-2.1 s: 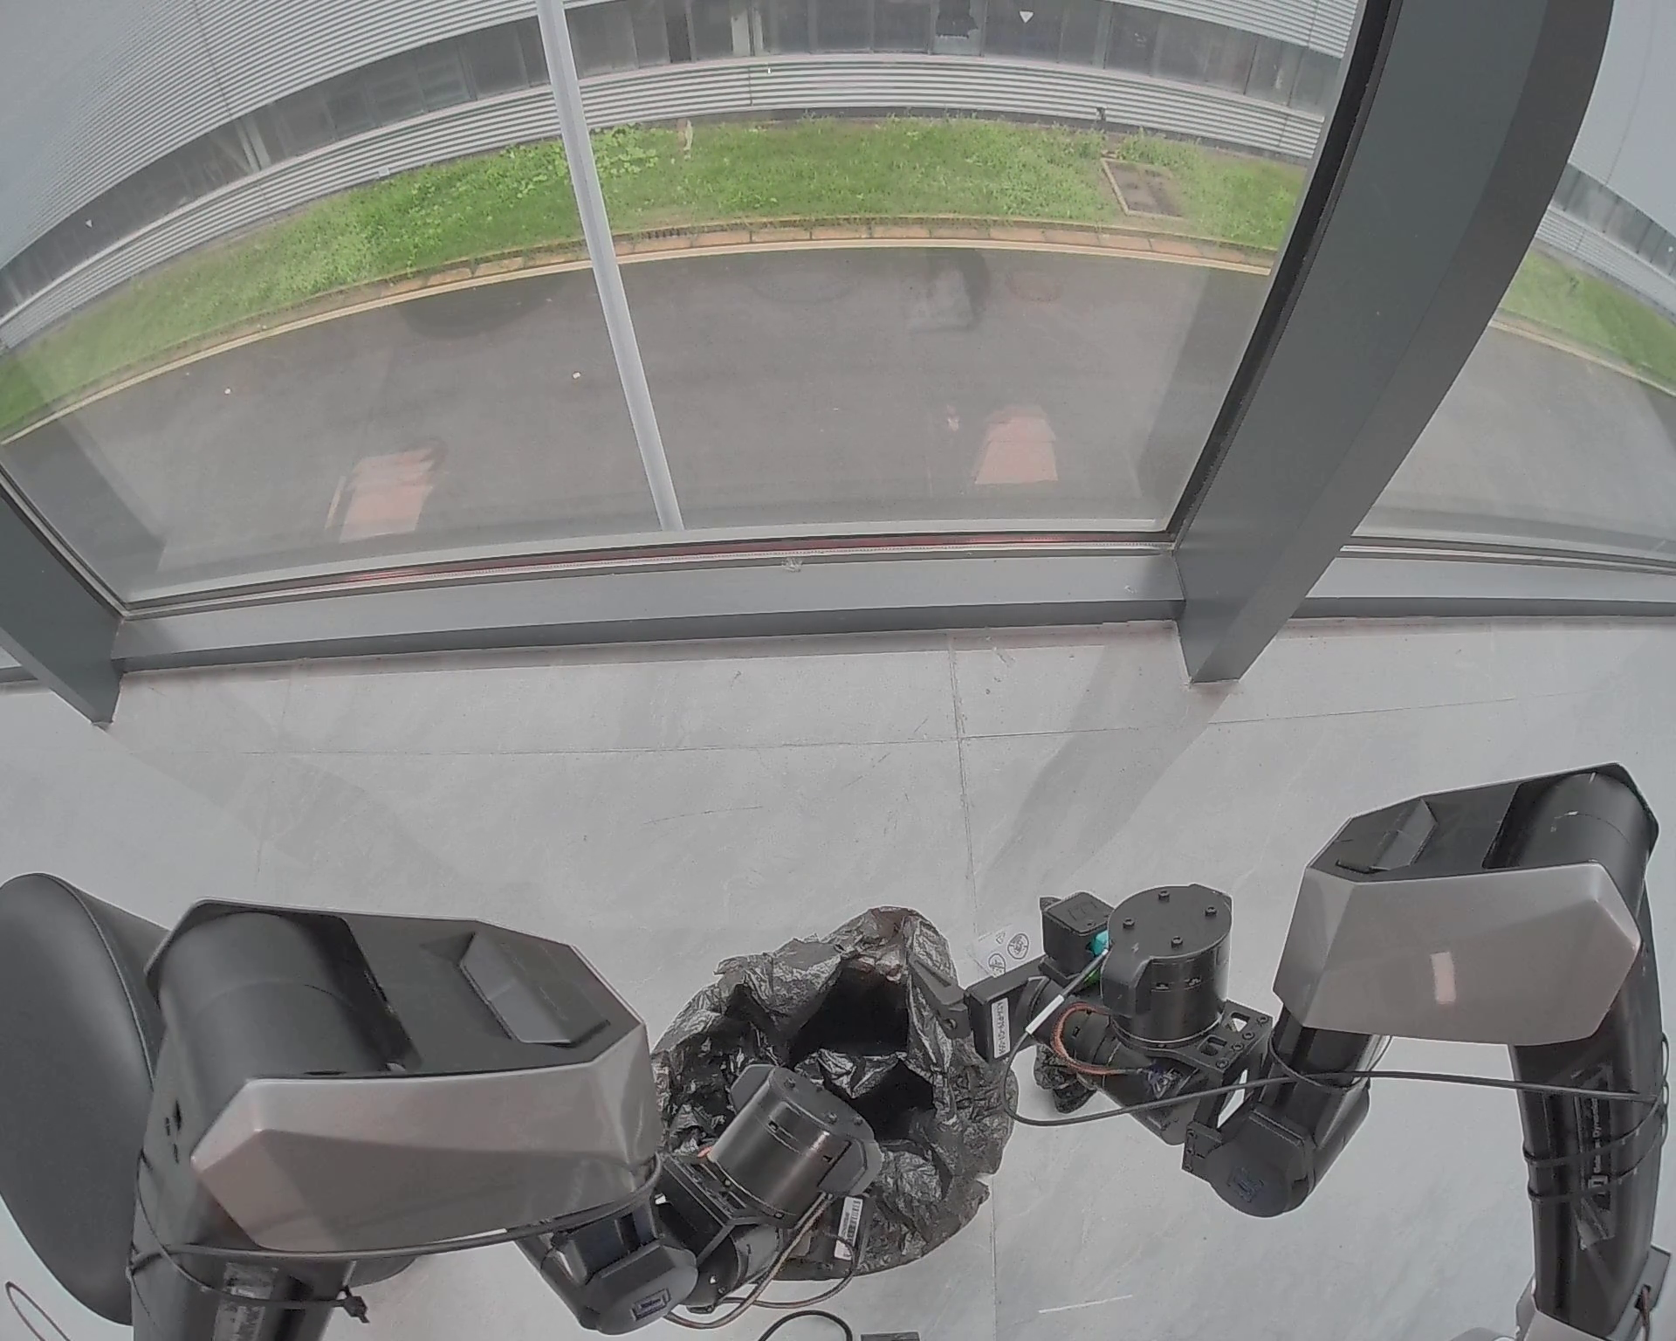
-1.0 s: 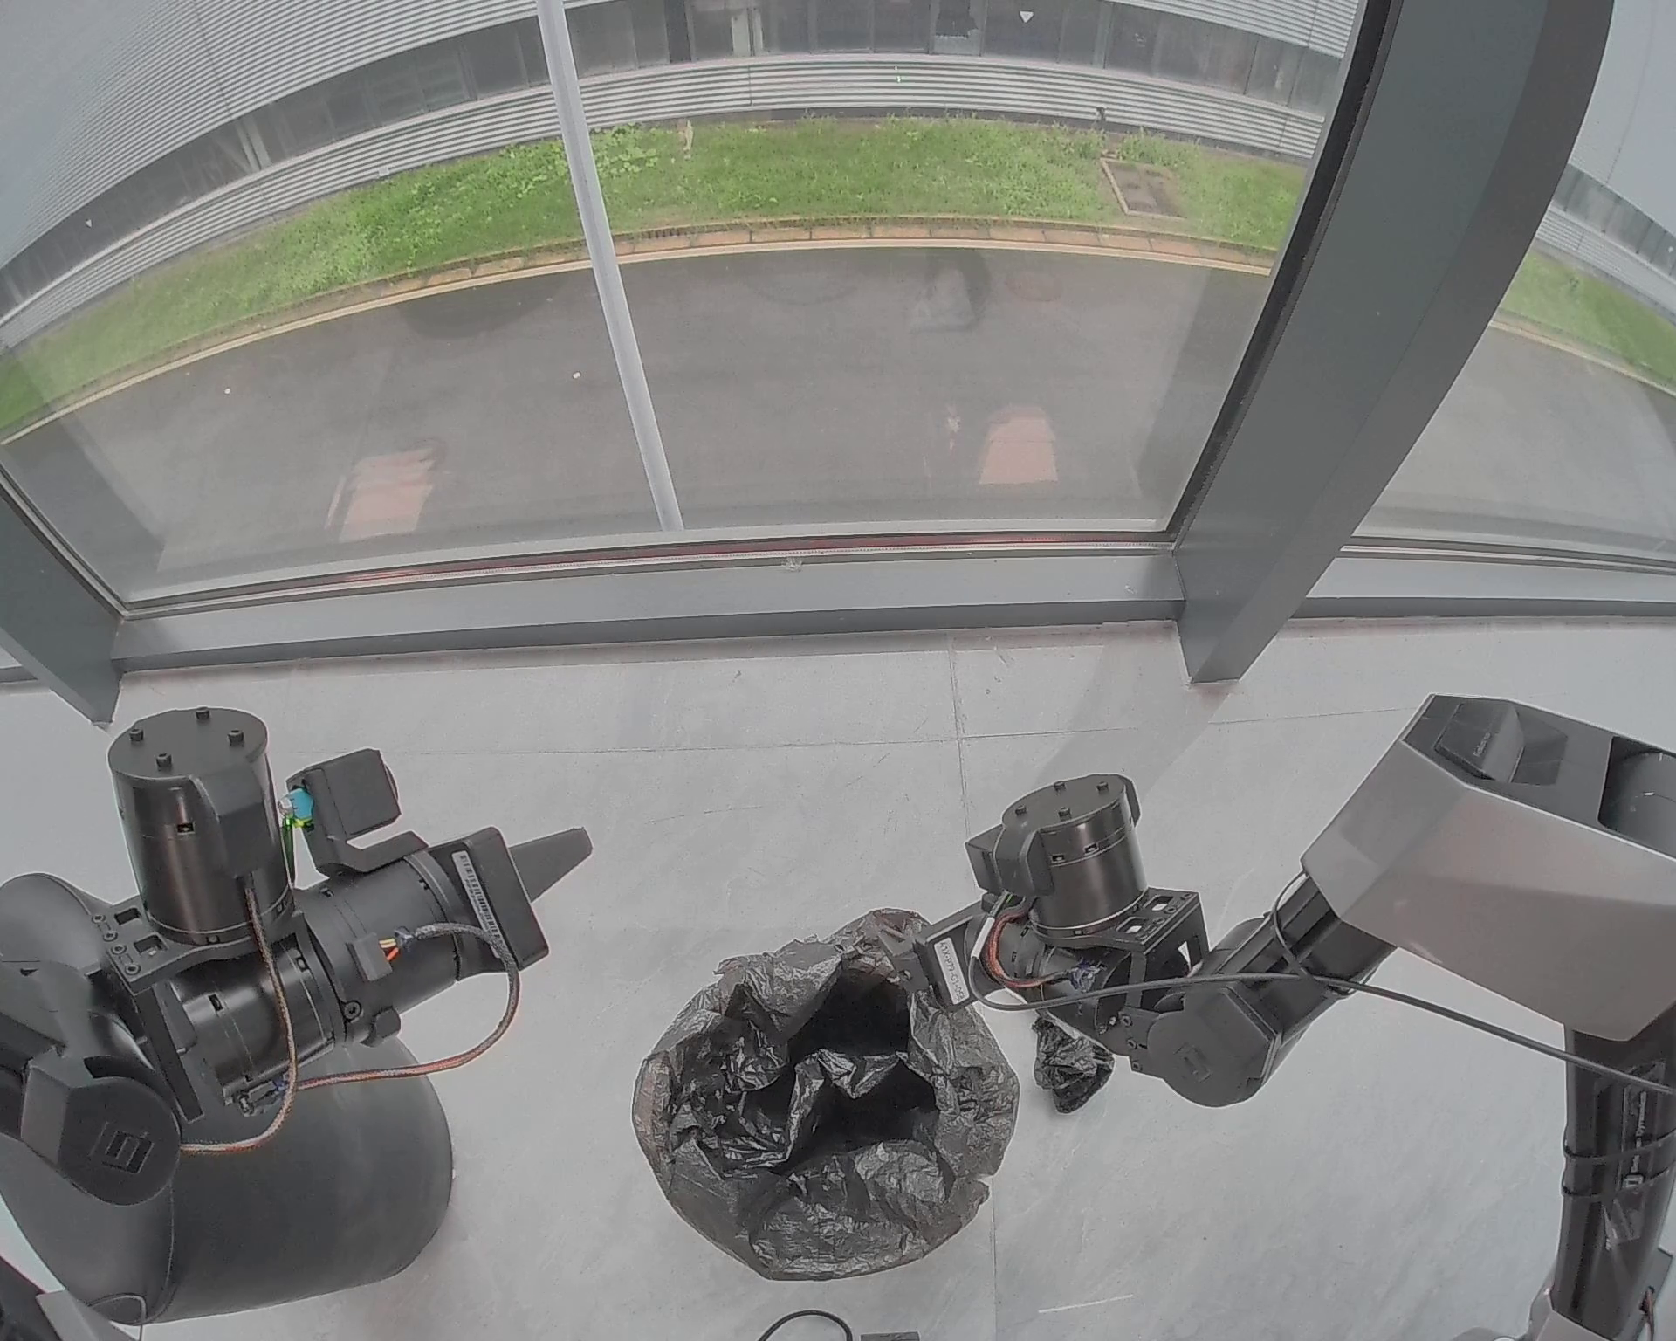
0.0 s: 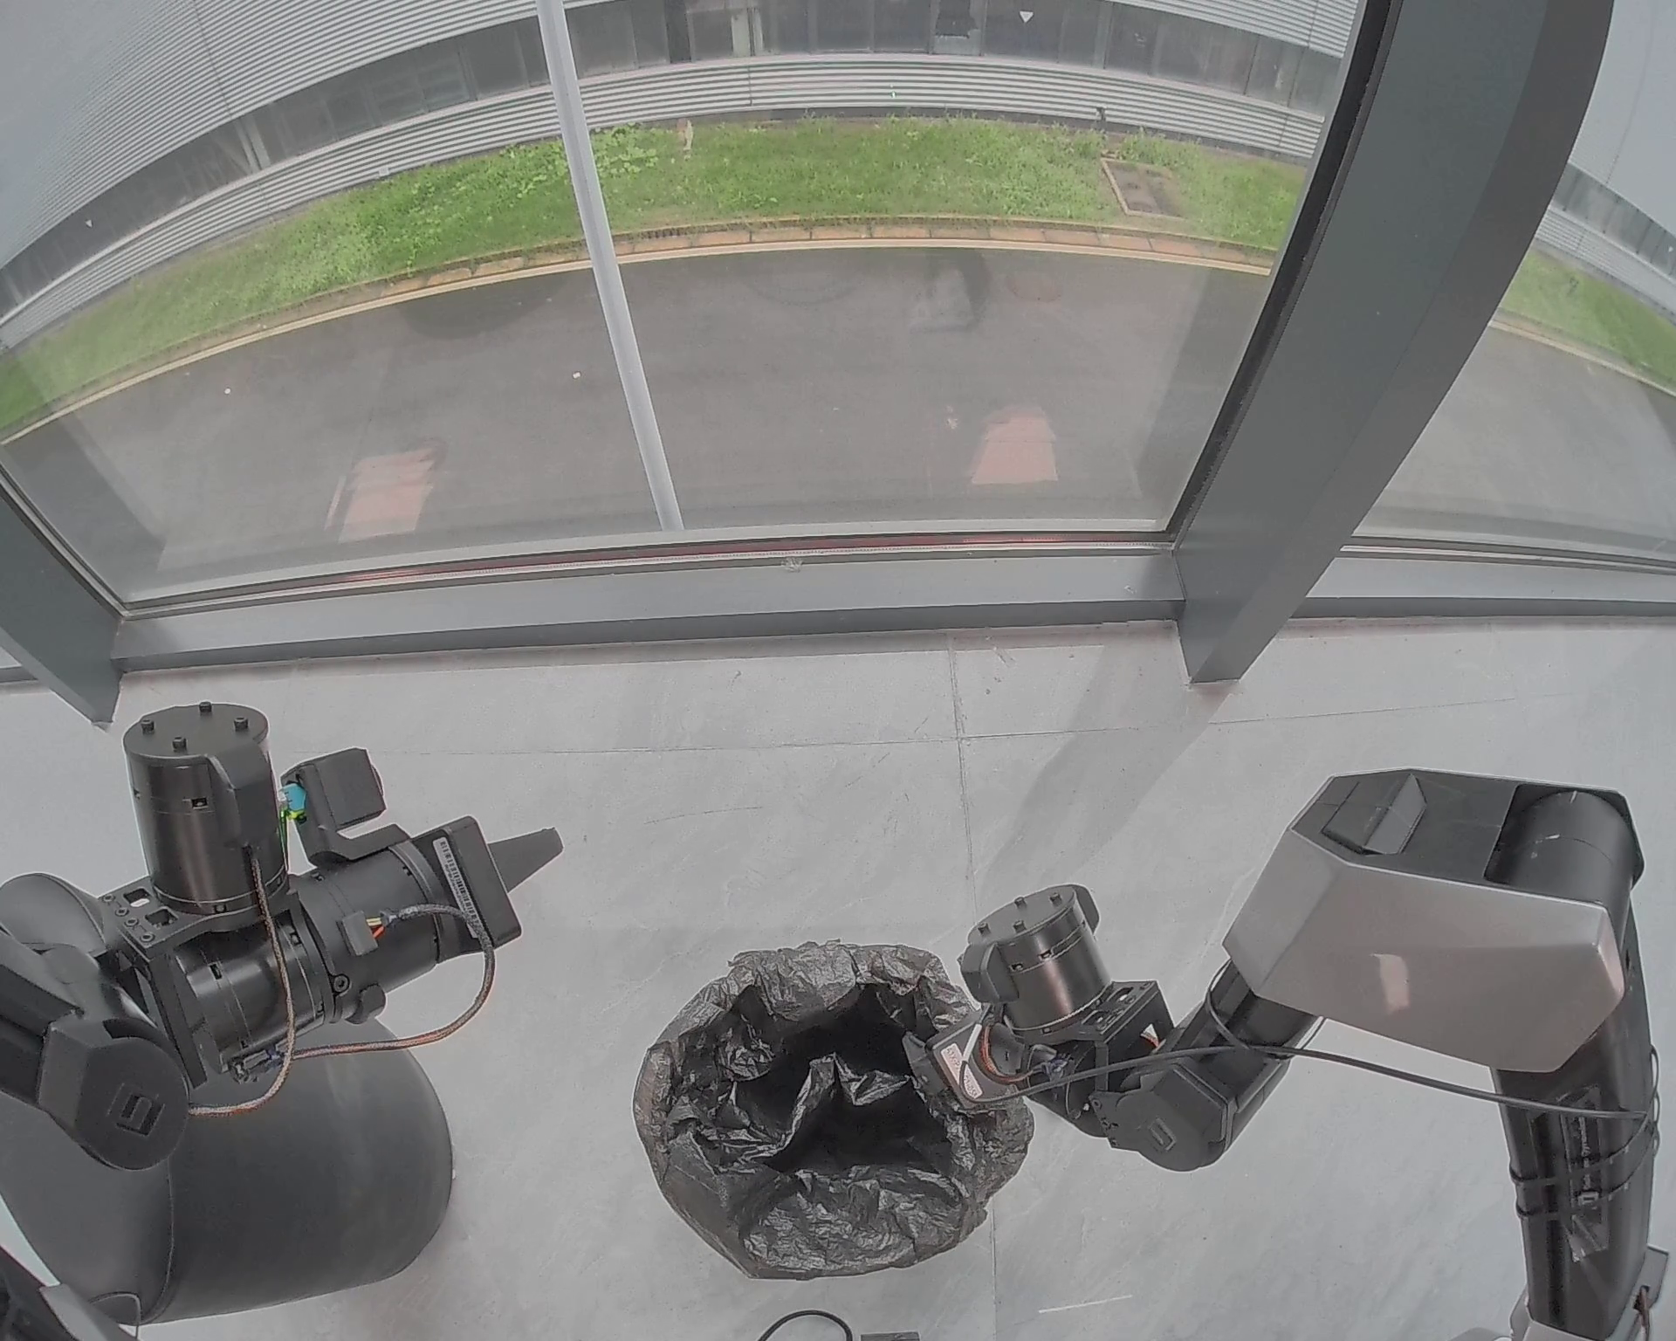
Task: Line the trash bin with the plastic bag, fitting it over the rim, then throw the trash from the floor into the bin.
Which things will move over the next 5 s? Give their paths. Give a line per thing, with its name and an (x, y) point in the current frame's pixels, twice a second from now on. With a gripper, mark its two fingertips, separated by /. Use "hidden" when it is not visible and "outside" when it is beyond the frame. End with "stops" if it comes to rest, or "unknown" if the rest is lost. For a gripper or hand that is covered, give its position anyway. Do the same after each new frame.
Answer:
robot's left gripper: (556, 848)/(561, 846) (559, 853)/(564, 851) (559, 853)/(564, 851) (558, 852)/(563, 850) (551, 843)/(556, 841) (550, 841)/(555, 839) (541, 835)/(546, 834) (537, 832)/(542, 830) (530, 828)/(535, 827) stops
robot's right gripper: (916, 1036)/(1028, 967) (909, 1045)/(1019, 976) (853, 968)/(975, 896) (788, 950)/(909, 879) (795, 982)/(911, 911) (806, 994)/(919, 926) (807, 986)/(929, 909) (852, 864)/(996, 798) (848, 709)/(1001, 676) (920, 802)/(1045, 771) (981, 851)/(1095, 828)

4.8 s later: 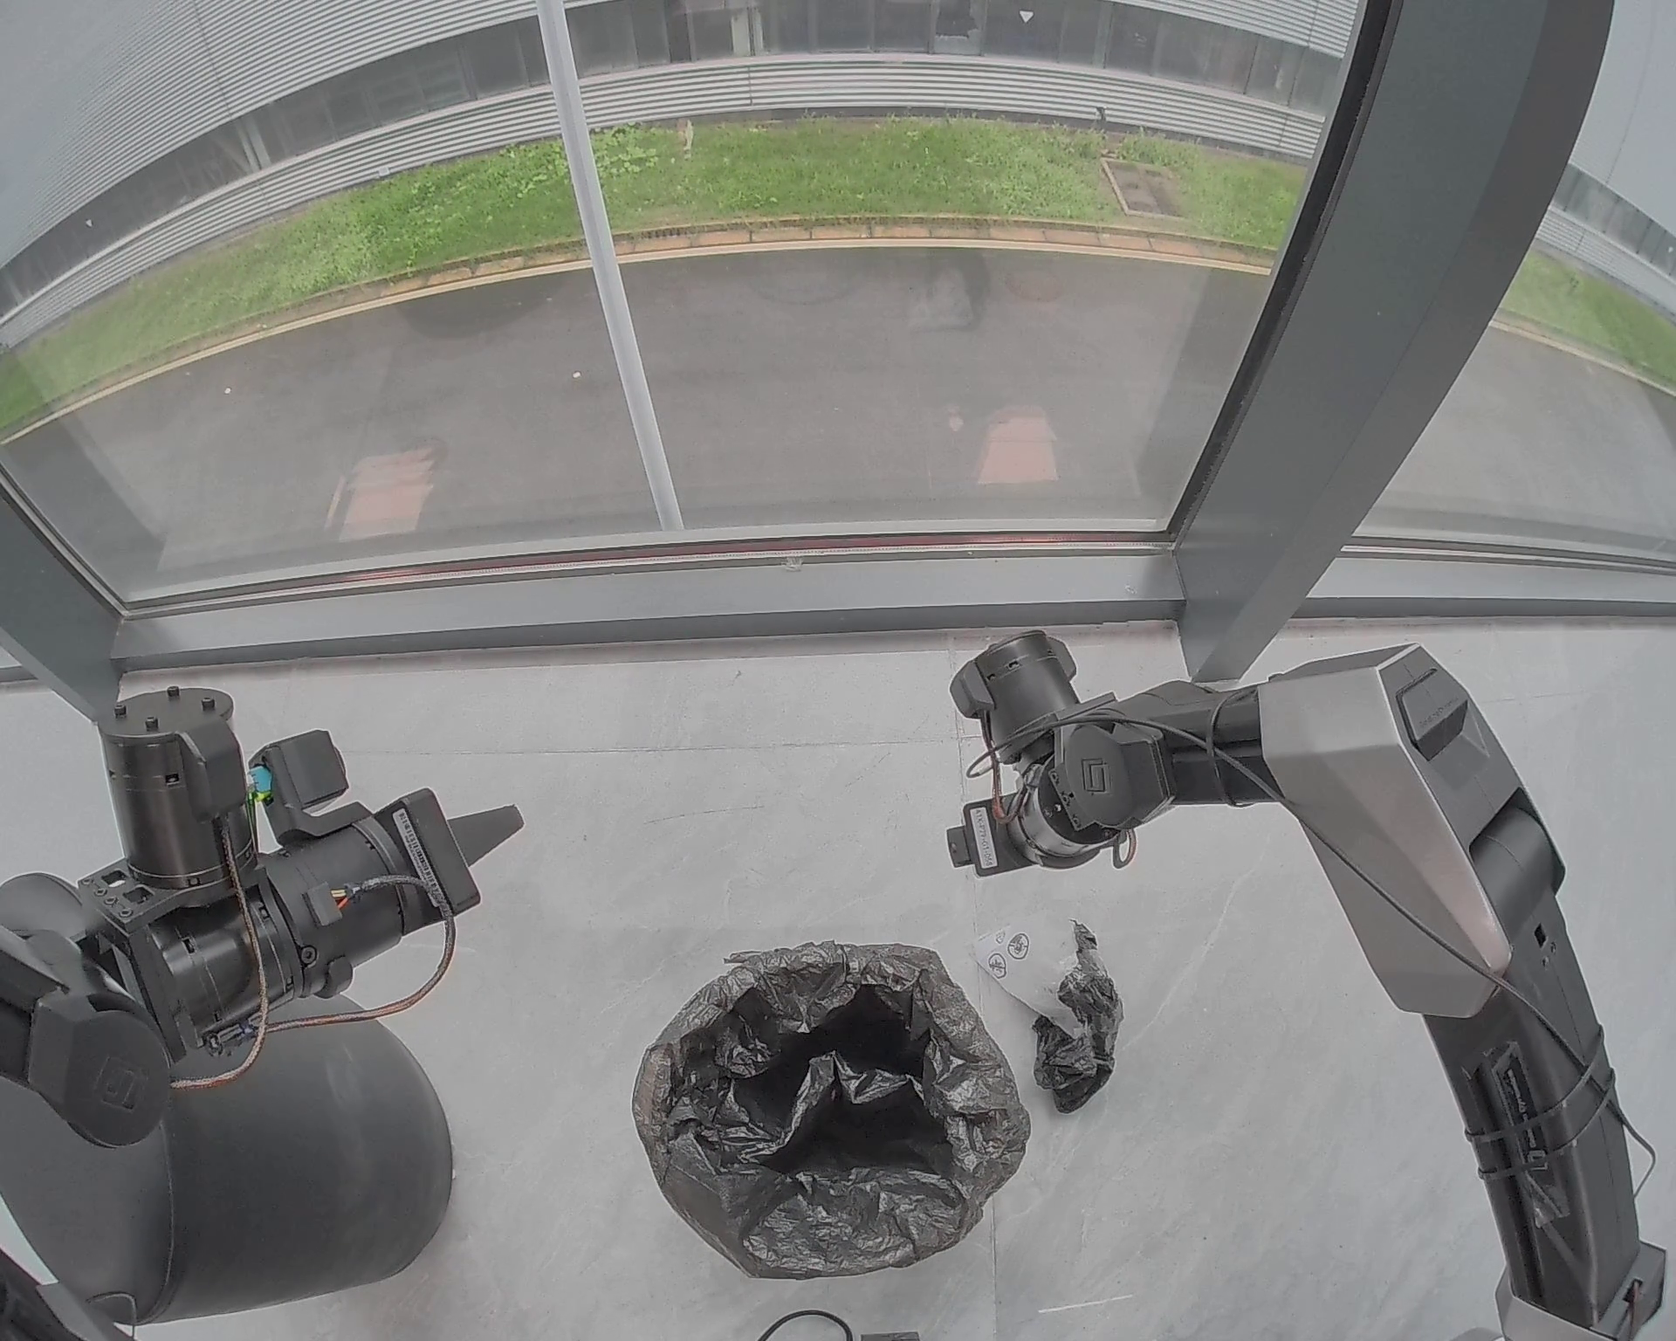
crumpled black plastic scrap: (1076, 1029) (1076, 1029) (1076, 1029) (1076, 1029) (1068, 1027) (1067, 1028) (1064, 1030) (1058, 1033) (1058, 1011) (1047, 946) (1033, 955)
white printed plastic wrapper: (1029, 972) (1029, 972) (1029, 972) (1029, 972) (1027, 964) (1027, 964) (1027, 964) (1026, 963) (1018, 938) (981, 844) (907, 827)
robot's right gripper: (968, 851)/(1084, 826) (988, 883)/(1101, 857) (1010, 969)/(1115, 933) (1059, 1088)/(1155, 1042) (1048, 1022)/(1148, 989) (1039, 1004)/(1141, 972) (1029, 1013)/(1128, 983) (1076, 1007)/(1083, 1005) (1081, 987)/(1087, 985) (1061, 872)/(1068, 869) (1042, 863)/(1049, 856)

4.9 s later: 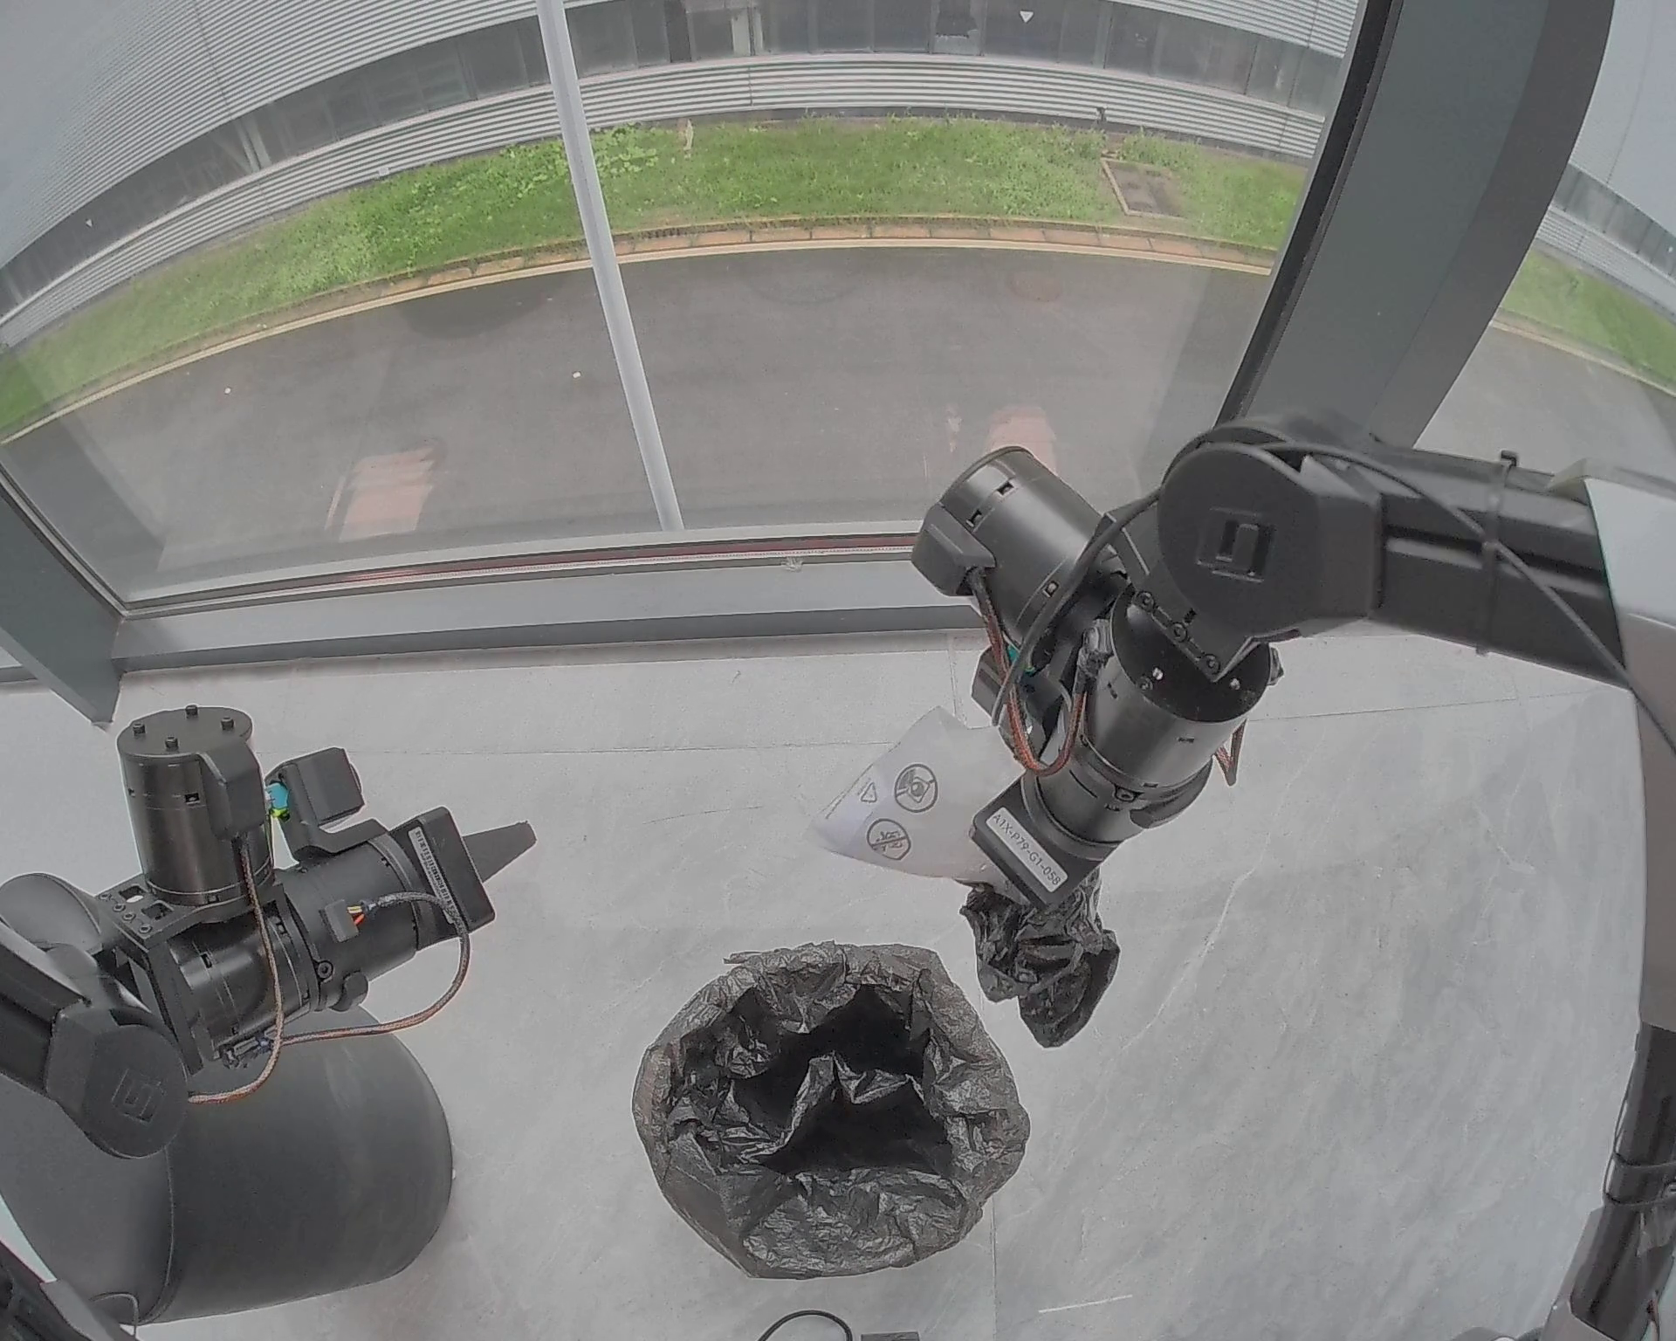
crumpled black plastic scrap: (1045, 938) (984, 1024) (923, 1111) (862, 1197) (856, 1210) (862, 1214) (874, 1196) (887, 1165) (890, 1150) (894, 1140) (896, 1135)
white printed plastic wrapper: (922, 807) (849, 906) (777, 1006) (704, 1105) (702, 1121) (708, 1131) (724, 1123) (745, 1100) (753, 1087) (763, 1080) (773, 1081)
robot's left gripper: (529, 841)/(534, 839) (355, 782)/(359, 781) (118, 970)/(122, 971) (30, 1091)/(33, 1092) (78, 1148)/(82, 1149) (126, 1167)/(131, 1170) (96, 1144)/(101, 1146) stops
robot's right gripper: (1049, 851)/(1056, 844) (982, 958)/(989, 949) (897, 1070)/(904, 1062) (839, 1121)/(846, 1114) (830, 1138)/(836, 1131) (834, 1147)/(840, 1140) (858, 1125)/(864, 1118) (868, 1103)/(873, 1096) (883, 1080)/(888, 1073) (859, 1110)/(916, 1025) (828, 1120)/(911, 999)

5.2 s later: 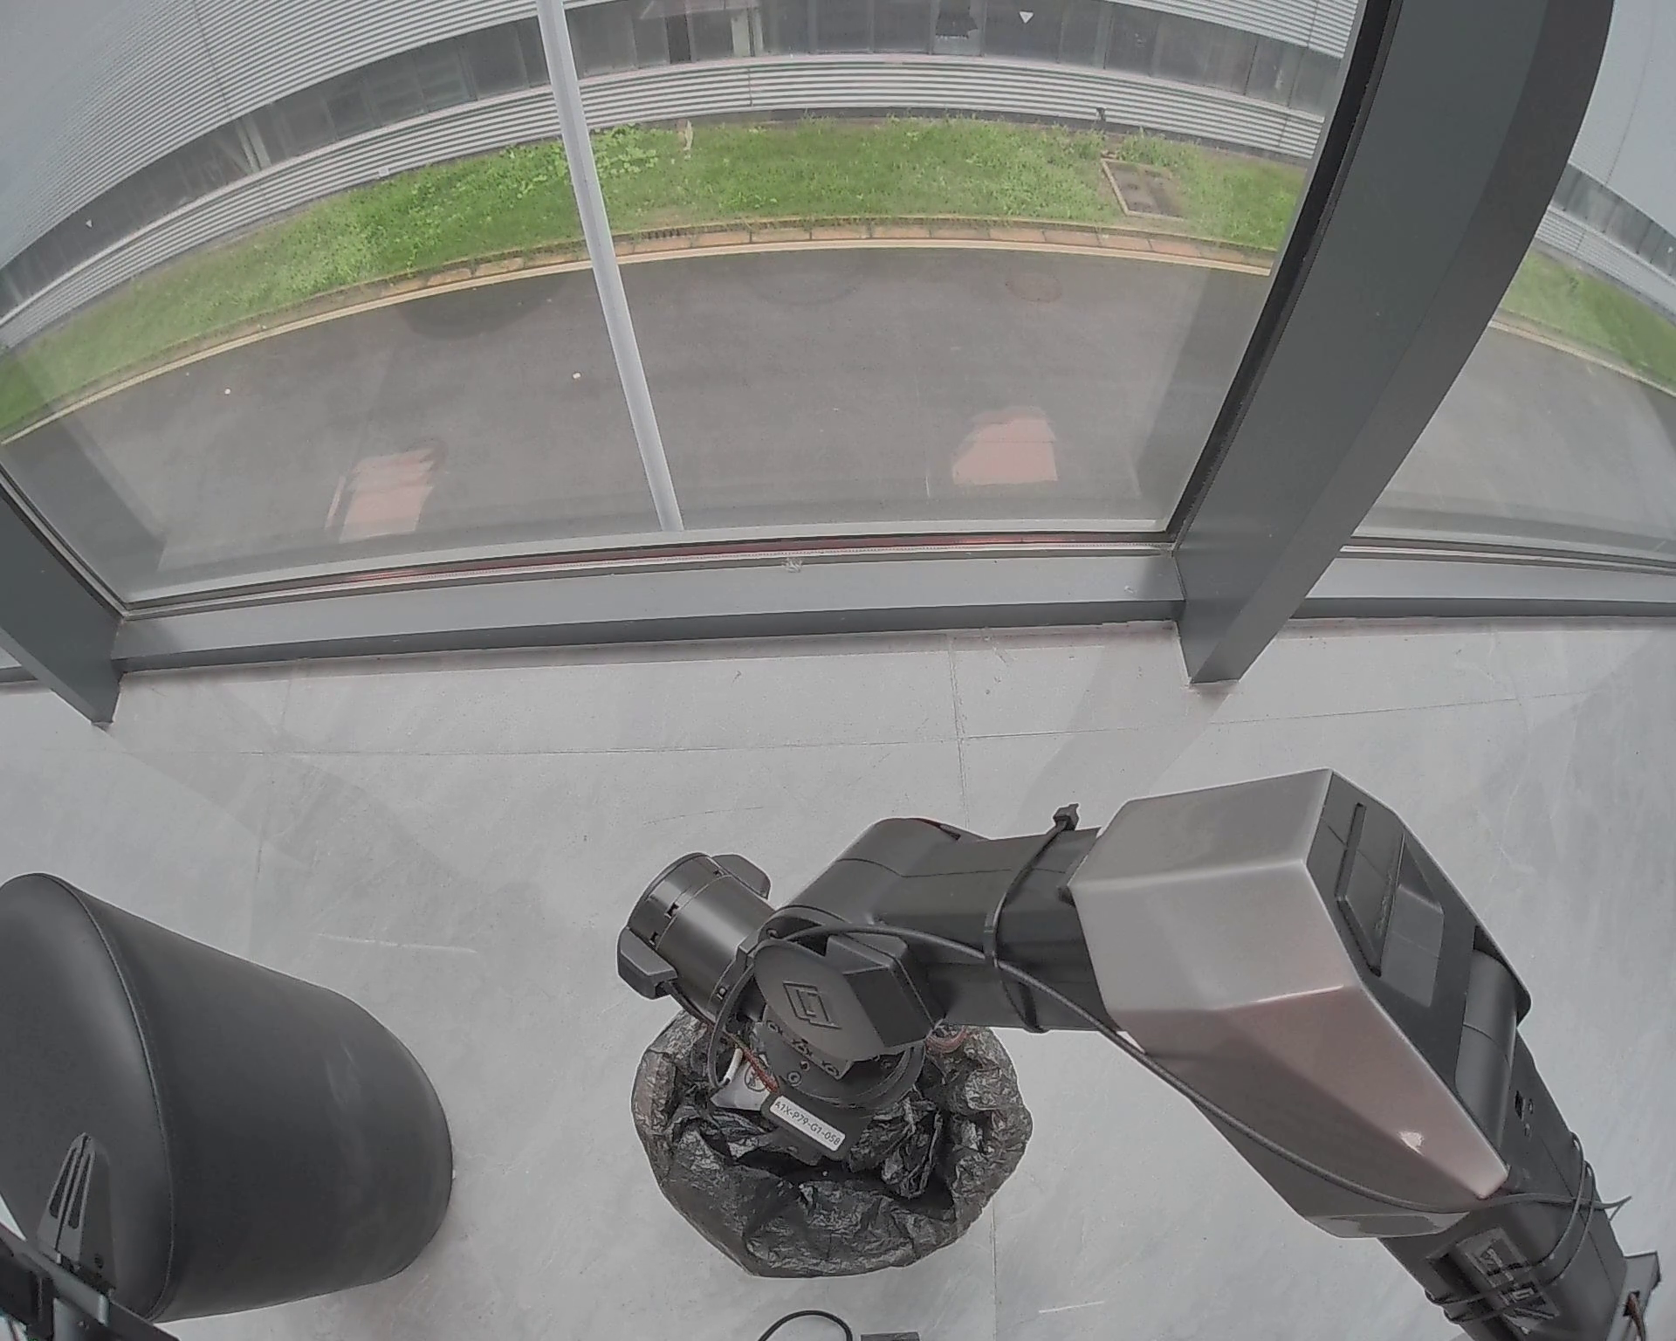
crumpled black plastic scrap: (896, 1134) (896, 1134) (896, 1134) (896, 1134) (896, 1134) (896, 1134) (894, 1133) (893, 1127) (893, 1122) (893, 1115) (893, 1098)
white printed plastic wrapper: (775, 1082) (778, 1087) hidden hidden hidden hidden hidden hidden hidden (812, 1087) (812, 1072)
robot's left gripper: (98, 1144)/(103, 1146) (147, 1179)/(152, 1182) stops
robot's right gripper: (823, 1124)/(906, 1003) (787, 1136)/(866, 1012) (802, 1154)/(855, 1063) (837, 1116)/(840, 1111) (760, 1058)/(763, 1053) (792, 1055)/(795, 1050) (828, 1072)/(830, 1068) (841, 1076)/(844, 1072) (839, 1077)/(842, 1073) (809, 1019)/(812, 1015) (817, 890)/(821, 885)

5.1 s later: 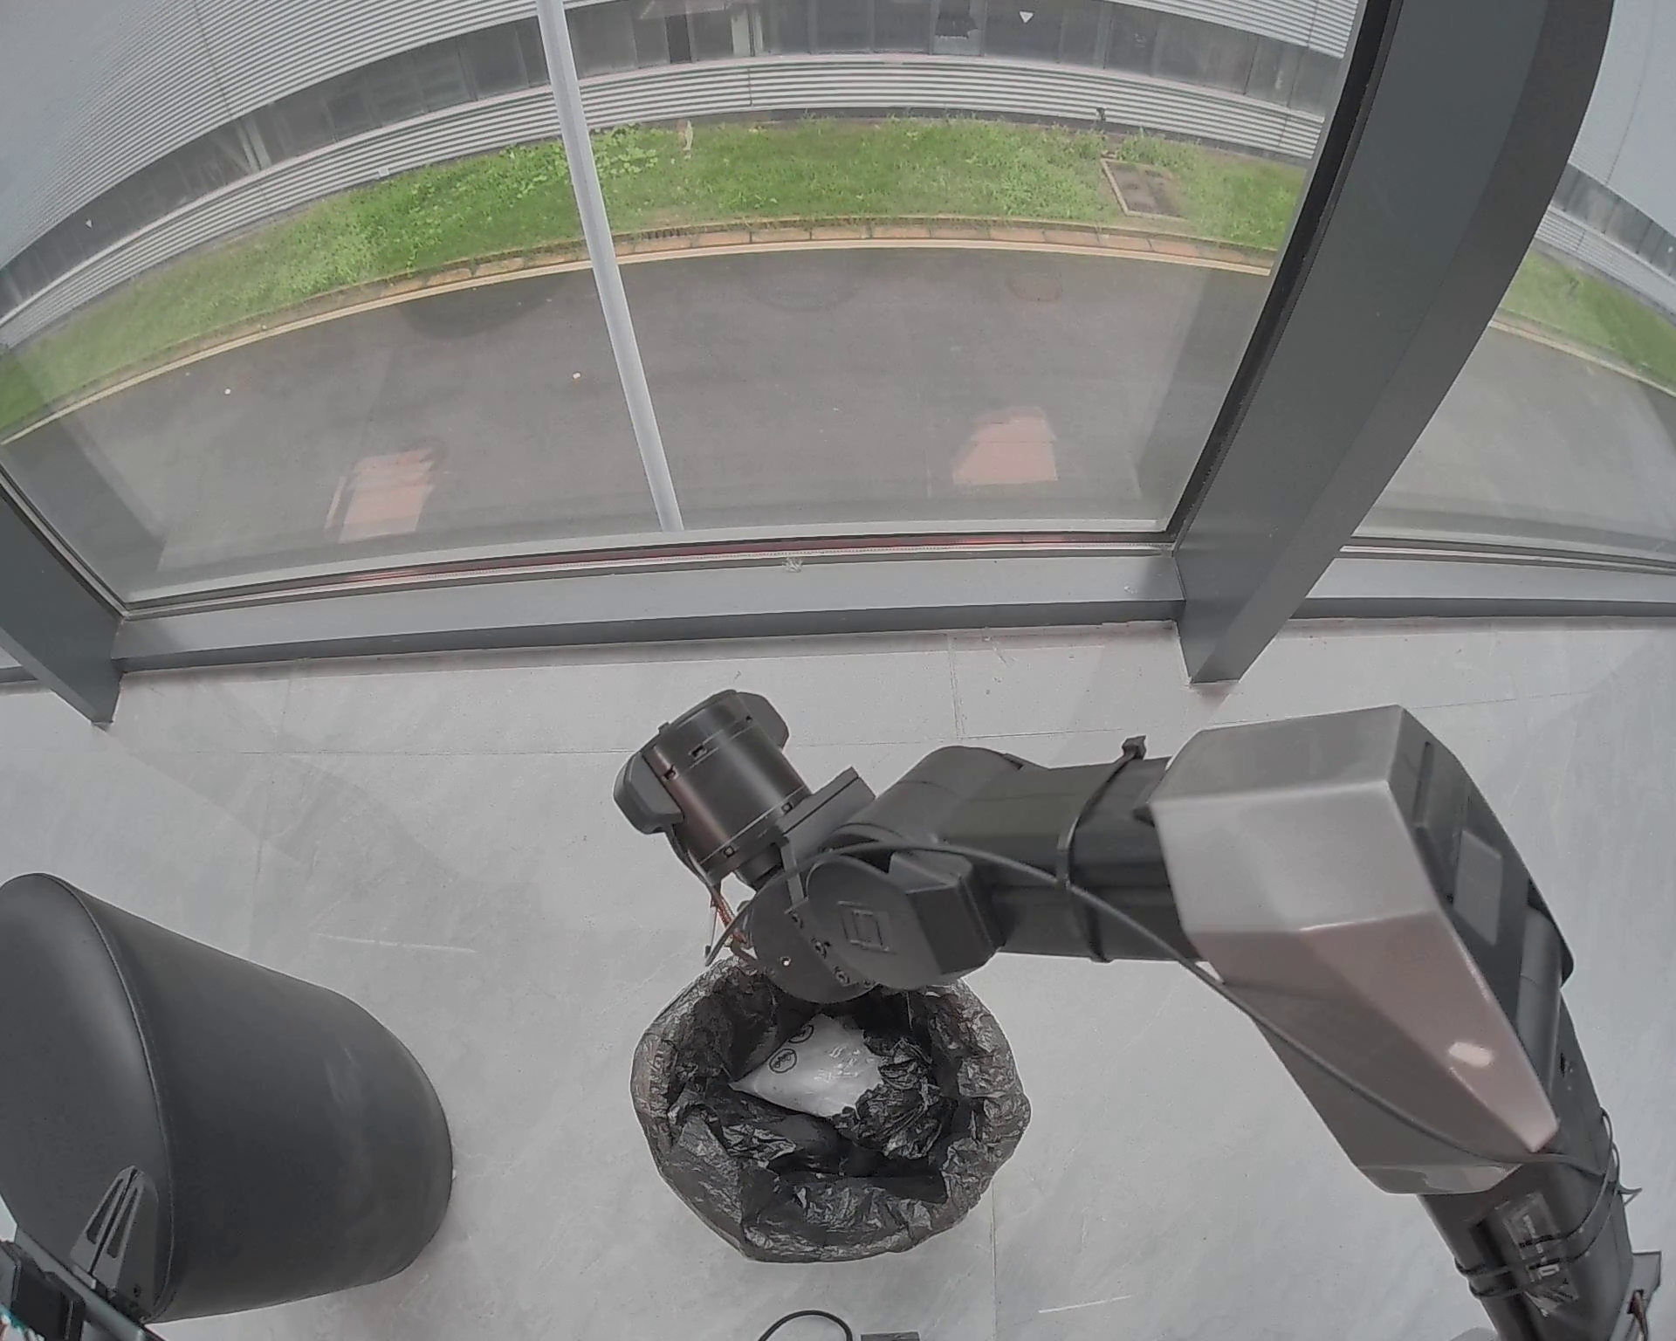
robot's right gripper: (824, 873)/(827, 868) (873, 785)/(878, 780) (1139, 705)/(1144, 697) (1585, 630)/(1587, 622) outside outside outside outside outside (1654, 1066)/(1657, 1063) (1629, 1091)/(1633, 1088)

